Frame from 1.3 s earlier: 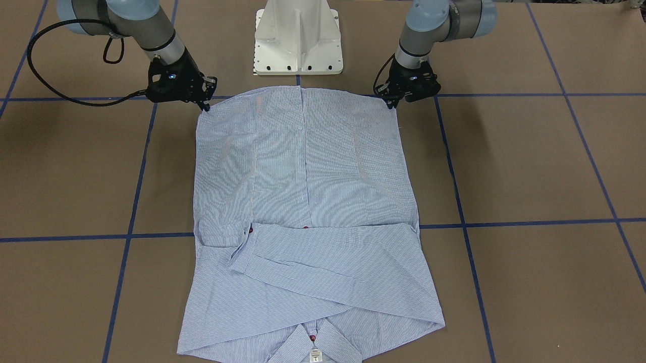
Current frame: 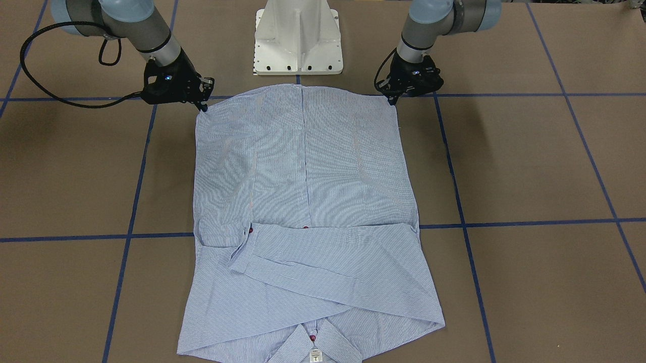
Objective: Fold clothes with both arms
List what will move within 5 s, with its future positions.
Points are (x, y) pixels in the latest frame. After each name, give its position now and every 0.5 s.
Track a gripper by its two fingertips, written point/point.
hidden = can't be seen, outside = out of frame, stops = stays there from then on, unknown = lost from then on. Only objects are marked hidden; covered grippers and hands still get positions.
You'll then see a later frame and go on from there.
light blue striped shirt: (308, 231) (307, 210) (306, 189) (305, 168) (307, 184) (309, 202) (312, 220) (318, 227) (322, 231) stops
robot's left gripper: (391, 102)/(391, 102) (393, 71)/(392, 71) (390, 39)/(389, 39) (385, 31)/(385, 31) (394, 76)/(394, 76) (421, 149)/(420, 149) (443, 216)/(442, 216) (466, 251)/(465, 251) (466, 261)/(466, 261) (460, 262)/(459, 263) (470, 260)/(449, 263)
robot's right gripper: (205, 110)/(204, 110) (203, 90)/(202, 90) (192, 50)/(191, 50) (194, 41)/(193, 41) (202, 88)/(201, 89) (208, 155)/(207, 155) (209, 225)/(208, 225) (208, 262)/(207, 262) (205, 275)/(204, 275) (206, 274)/(205, 274) (200, 267)/(180, 264)

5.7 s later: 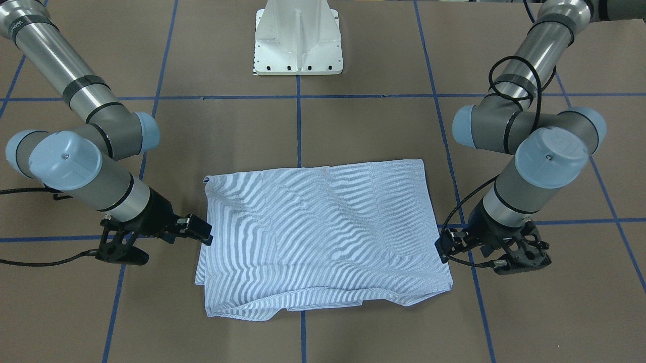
light blue striped shirt: (322, 238) (322, 238) (322, 238) (322, 238) (321, 236) (304, 217) (287, 197) (269, 173) (251, 144) (238, 125) (238, 125)
robot's left gripper: (481, 253)/(443, 257) (480, 250)/(441, 254) (479, 247)/(439, 251) (481, 247)/(441, 251) (482, 247)/(442, 251) (482, 247)/(443, 251) (484, 247)/(444, 251) (484, 247)/(445, 251) (484, 247)/(445, 251) (474, 227)/(436, 228) (396, 151)/(363, 151)
robot's right gripper: (221, 225)/(188, 224) (229, 194)/(198, 194) (232, 191)/(207, 191) (229, 193)/(215, 193) (224, 192)/(224, 192) (227, 168)/(227, 168) (205, 118)/(205, 118) (198, 71)/(198, 72) (185, 31)/(184, 31) (204, 35)/(187, 42) (209, 63)/(182, 79)

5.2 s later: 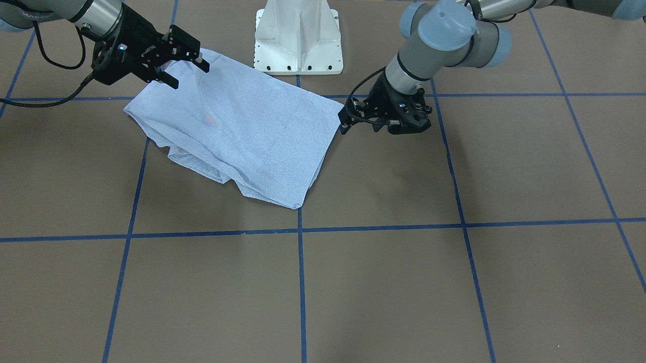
light blue striped shirt: (238, 125) (238, 125) (238, 125) (238, 125) (238, 125) (242, 131) (257, 156) (267, 177) (275, 195) (282, 212) (283, 213)
robot's left gripper: (373, 131)/(342, 133) (344, 106)/(319, 111) (349, 105)/(327, 112) (352, 108)/(335, 114) (342, 109)/(342, 110) (342, 112)/(342, 112) (355, 175)/(355, 175) (360, 240)/(359, 240) (353, 278)/(353, 278) (355, 288)/(353, 288) (376, 281)/(345, 283)
robot's right gripper: (208, 71)/(180, 86) (209, 77)/(180, 93) (208, 81)/(179, 96) (208, 85)/(179, 99) (207, 89)/(178, 102) (206, 92)/(177, 104) (204, 96)/(175, 108) (201, 100)/(171, 112) (199, 104)/(169, 115) (198, 112)/(168, 122) (210, 143)/(179, 150)

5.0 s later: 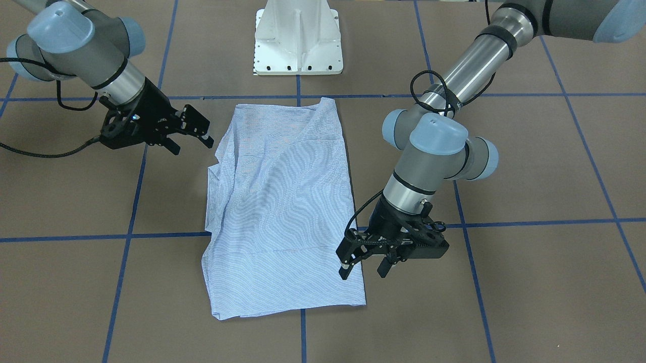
robot's left gripper: (377, 278)/(345, 279) (379, 253)/(344, 249) (379, 251)/(344, 247) (379, 251)/(344, 247) (378, 251)/(343, 247) (379, 251)/(344, 247) (379, 237)/(345, 232) (367, 165)/(339, 164) (332, 112)/(306, 116) (333, 104)/(308, 111) (344, 107)/(320, 114)
robot's right gripper: (211, 147)/(181, 153) (237, 171)/(204, 174) (248, 165)/(214, 168) (238, 162)/(203, 165) (223, 163)/(187, 164) (207, 159)/(170, 160) (213, 150)/(176, 151) (224, 127)/(186, 132) (227, 109)/(189, 116) stops

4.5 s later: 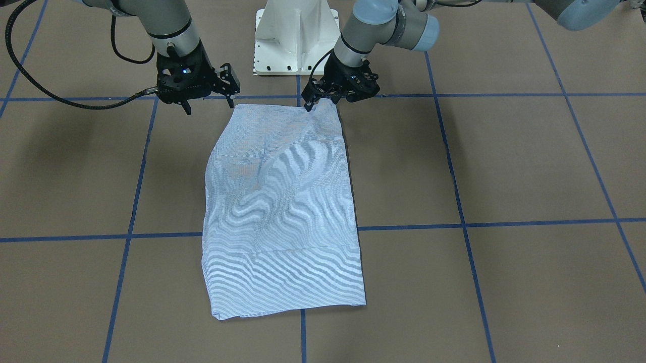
robot's left gripper: (333, 104)/(308, 111) (344, 107)/(320, 114) (339, 104)/(318, 110) (334, 103)/(317, 108) (323, 101)/(322, 101) (321, 90)/(321, 90) stops
robot's right gripper: (230, 107)/(192, 113) (231, 107)/(192, 113) (230, 108)/(191, 114) (229, 109)/(190, 114) (228, 109)/(190, 114) (239, 107)/(202, 109) (256, 108)/(223, 103) (258, 113)/(229, 103) stops

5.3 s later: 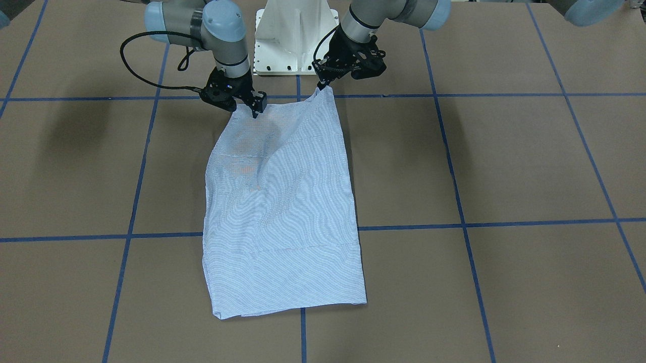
light blue striped shirt: (283, 211) (282, 209) (281, 207) (281, 206) (276, 190) (273, 184) (270, 181) (268, 177) (269, 192) (269, 203) (268, 205)
robot's left gripper: (320, 90)/(320, 90) (320, 90)/(320, 90) (321, 92)/(321, 92) (320, 89)/(319, 89) (318, 78)/(317, 78) (310, 59)/(310, 59) (316, 63)/(315, 63) (313, 118)/(312, 118) (326, 169)/(325, 170) (323, 201)/(322, 201) (327, 224)/(326, 224)
robot's right gripper: (256, 117)/(230, 107) (251, 116)/(237, 111) (245, 114)/(244, 113) (249, 106)/(248, 105) (244, 88)/(243, 88) (248, 59)/(247, 59) (236, 75)/(235, 75) (229, 116)/(228, 115) (234, 167)/(233, 167) (238, 206)/(236, 205) (228, 217)/(227, 217)

